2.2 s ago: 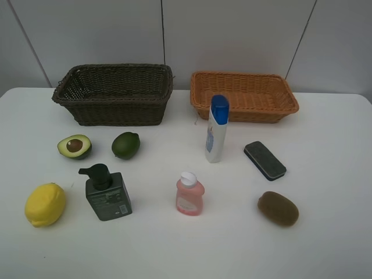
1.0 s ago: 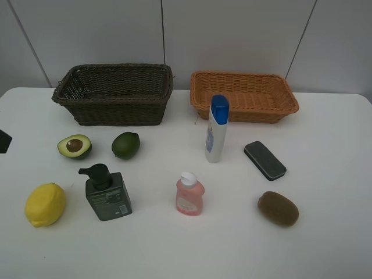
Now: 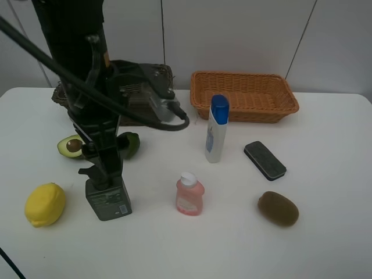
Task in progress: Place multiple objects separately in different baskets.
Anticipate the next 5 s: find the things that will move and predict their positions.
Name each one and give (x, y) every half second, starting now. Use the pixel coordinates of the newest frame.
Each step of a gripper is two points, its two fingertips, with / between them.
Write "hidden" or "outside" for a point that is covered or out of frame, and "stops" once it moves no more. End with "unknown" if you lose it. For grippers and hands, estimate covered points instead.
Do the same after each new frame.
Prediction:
dark green pump bottle: (107, 194) (107, 194) (107, 194) (102, 189) (119, 111) (136, 40) (137, 70) (137, 92) stops
left gripper: (102, 157)/(113, 177) (103, 174)/(117, 194) (105, 183)/(120, 202) (99, 182)/(113, 196) (113, 104)/(128, 114) (128, 36)/(146, 41) (125, 69)/(150, 74) (119, 70)/(147, 78) (107, 67)/(140, 69) (83, 124)/(115, 135) (93, 137)/(125, 151)

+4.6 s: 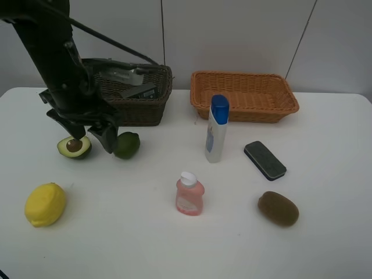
dark green lime: (126, 145) (126, 145) (126, 145) (126, 128) (167, 87) (207, 74) (227, 89) (236, 93) (237, 92) stops
left gripper: (79, 139)/(110, 153) (99, 137)/(130, 150) (109, 146)/(138, 159) (111, 132)/(138, 144) (157, 93)/(178, 101) (199, 80)/(217, 85) (201, 83)/(225, 87) (176, 61)/(210, 67) (120, 74)/(163, 82) (32, 152)/(81, 162) (0, 185)/(54, 187)

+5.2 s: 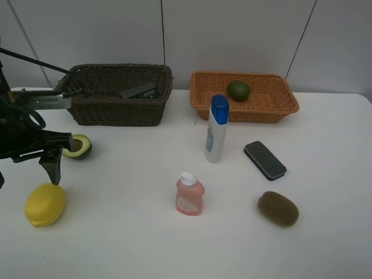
yellow lemon: (45, 205) (45, 205) (45, 205) (45, 205) (45, 205) (48, 194) (54, 175) (59, 157) (98, 134) (164, 108) (218, 87)
left gripper: (0, 188)/(56, 185) (17, 172)/(64, 178) (10, 194)/(58, 199) (15, 200)/(65, 200) (23, 208)/(71, 210) (30, 203)/(75, 206) (37, 189)/(77, 191) (44, 175)/(79, 176) (83, 147)/(114, 148) (146, 108)/(175, 110) (198, 71)/(225, 74)

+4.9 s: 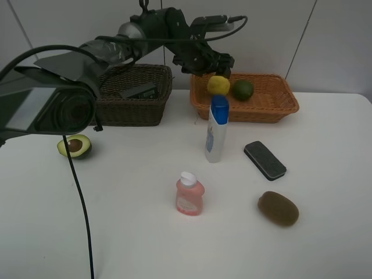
avocado half: (74, 146) (74, 146) (74, 146) (74, 146) (74, 147) (74, 147) (73, 147) (71, 146) (78, 135) (96, 104) (114, 72)
left gripper: (199, 76)/(226, 78) (191, 48)/(223, 51) (155, 37)/(186, 43) (82, 96)/(98, 107) (66, 126)/(80, 138) (72, 137)/(87, 149) (72, 140)/(87, 152) (69, 142)/(84, 155) (77, 135)/(96, 148) (89, 102)/(115, 112) (101, 68)/(135, 76)

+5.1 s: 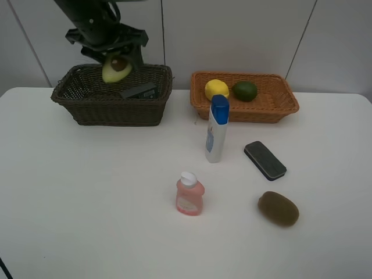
avocado half: (117, 67) (211, 61) (213, 80) (230, 100) stops
left gripper: (103, 63)/(138, 70) (201, 59)/(227, 61) (204, 67)/(229, 68) (191, 37)/(224, 38) (111, 38)/(146, 38) (4, 64)/(36, 65) outside outside outside outside outside

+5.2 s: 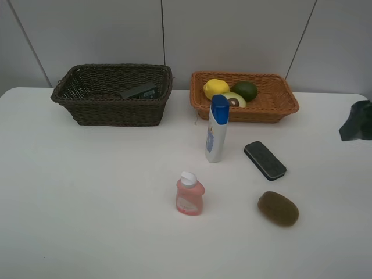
black and blue board eraser: (265, 160) (265, 160) (265, 160) (266, 160) (258, 126) (231, 21) (173, 36) (135, 60) (129, 75) (122, 91) (118, 100)
right gripper: (341, 138)/(371, 138) (287, 148)/(328, 142) (255, 163)/(288, 155) (251, 167)/(279, 158) (247, 128)/(270, 122) (218, 16)/(244, 16) (162, 31)/(184, 33) (138, 53)/(161, 52) (160, 60)/(192, 55) (182, 67)/(223, 57) (195, 71)/(241, 59)

